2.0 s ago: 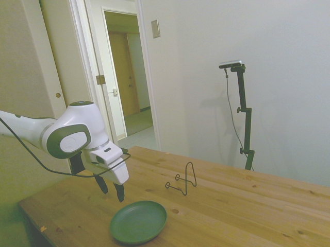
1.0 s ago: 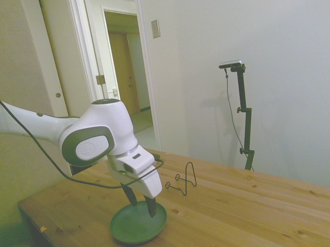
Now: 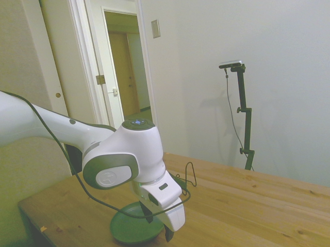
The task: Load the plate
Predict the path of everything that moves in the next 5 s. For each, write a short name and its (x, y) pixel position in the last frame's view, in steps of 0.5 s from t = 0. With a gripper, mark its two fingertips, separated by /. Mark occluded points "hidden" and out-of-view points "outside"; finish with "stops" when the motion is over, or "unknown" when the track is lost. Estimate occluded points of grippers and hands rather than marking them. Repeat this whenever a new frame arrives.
green plate: (138, 222) (138, 222) (138, 222) (138, 222) (138, 222) (137, 222) (136, 222) (136, 219) (140, 208) (146, 197) (154, 183)
gripper: (168, 238)/(151, 221) (168, 243)/(151, 225) (169, 246)/(152, 228) (164, 240)/(148, 223) (163, 239)/(147, 221) (159, 236)/(150, 225) (155, 235)/(153, 232) (155, 229)/(154, 228) (159, 209)/(159, 209) (161, 189)/(161, 189) (168, 173)/(168, 173)

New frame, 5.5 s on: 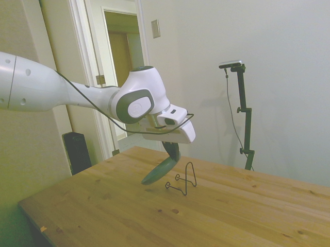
green plate: (161, 168) (163, 164) (166, 160) (171, 156) (175, 154) (177, 153) (179, 152) stops
gripper: (176, 159)/(176, 159) (177, 151)/(177, 151) (181, 148)/(181, 148) (183, 139)/(183, 139) (187, 136)/(187, 136) (187, 133)/(187, 133) (189, 131)/(189, 131) (185, 126)/(185, 126) stops

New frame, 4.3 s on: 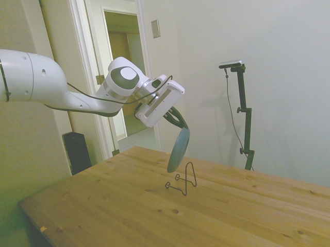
green plate: (178, 150) (179, 151) (179, 150) (178, 150) (178, 150) (179, 149) (180, 148) (181, 152) (182, 156) (184, 159) (184, 162)
gripper: (186, 127)/(186, 127) (186, 127)/(186, 127) (186, 125)/(186, 125) (184, 125)/(184, 125) (184, 125)/(184, 125) (183, 124)/(183, 124) (183, 124)/(183, 124) (184, 126)/(184, 126) (185, 130)/(185, 130) (186, 135)/(186, 135) (186, 138)/(186, 138)

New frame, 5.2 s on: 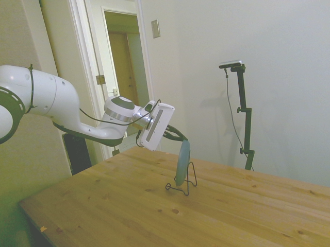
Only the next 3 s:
gripper: (185, 139)/(185, 139) (185, 141)/(185, 141) (186, 143)/(186, 143) (185, 143)/(185, 143) (187, 139)/(184, 145) (188, 130)/(181, 144) (179, 125)/(167, 137)

